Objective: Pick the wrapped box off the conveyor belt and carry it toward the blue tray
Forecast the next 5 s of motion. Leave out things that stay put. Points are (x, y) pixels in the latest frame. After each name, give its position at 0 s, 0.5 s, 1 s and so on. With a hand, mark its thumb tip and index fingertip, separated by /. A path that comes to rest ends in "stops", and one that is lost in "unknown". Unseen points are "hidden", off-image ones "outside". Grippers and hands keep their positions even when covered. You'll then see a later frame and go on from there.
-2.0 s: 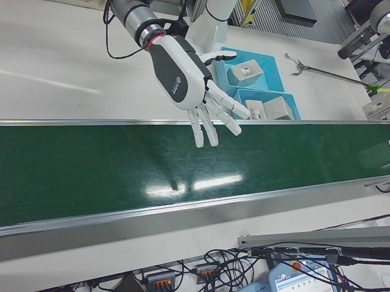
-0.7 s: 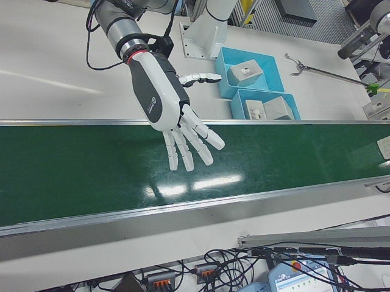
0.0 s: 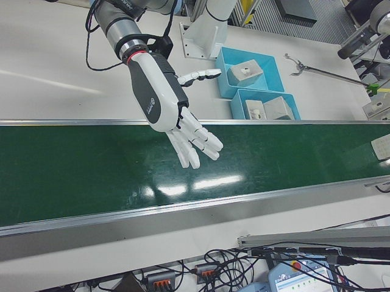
white wrapped box: (383, 146) (380, 146) (378, 146) (377, 145) (374, 145) (371, 144) (368, 144) (365, 144) (360, 144) (355, 145) (349, 145)
white five-fingered robot hand: (221, 72)/(222, 148) (220, 73)/(220, 147) (219, 76)/(218, 150) (218, 80)/(215, 154) (217, 86)/(213, 156) (214, 94)/(212, 158) (214, 96)/(212, 159) (213, 97)/(211, 161) stops

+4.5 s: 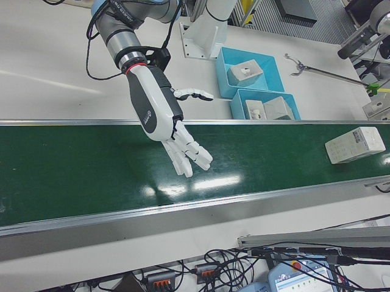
white wrapped box: (355, 145) (349, 145) (344, 145) (338, 146) (331, 146) (325, 146) (318, 147) (311, 147) (304, 147) (296, 148) (289, 148)
white five-fingered robot hand: (213, 98)/(211, 161) (214, 99)/(213, 161) (215, 101)/(214, 162) (217, 102)/(215, 164) (218, 104)/(217, 165) (220, 106)/(220, 167) (224, 107)/(224, 168) (227, 108)/(228, 169) (227, 110)/(228, 172) (222, 113)/(221, 176) (218, 116)/(214, 181)

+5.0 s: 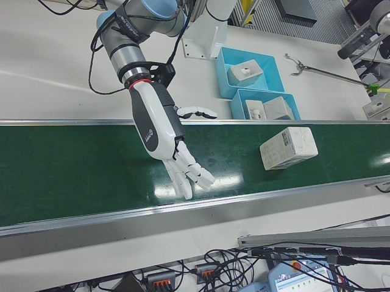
white wrapped box: (289, 148) (281, 148) (272, 149) (264, 149) (255, 150) (246, 150) (237, 150) (232, 146) (230, 139) (229, 132) (250, 104)
white five-fingered robot hand: (218, 116)/(214, 181) (218, 118)/(215, 184) (219, 120)/(216, 187) (220, 122)/(216, 189) (224, 122)/(221, 187) (227, 122)/(226, 186) (229, 123)/(229, 185) (231, 119)/(229, 178) (232, 113)/(228, 164) (234, 106)/(227, 151) (256, 78)/(251, 122)

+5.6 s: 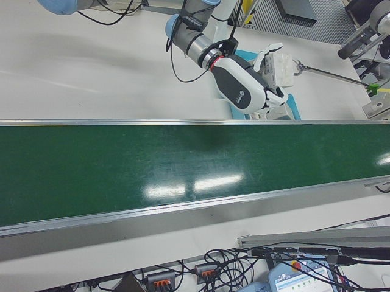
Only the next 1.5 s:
white wrapped box: (275, 71) (283, 58) (279, 61) (267, 74)
white five-fingered robot hand: (282, 45)/(280, 88) (290, 34)/(288, 69) (293, 31)/(298, 67) (293, 34)/(308, 75)

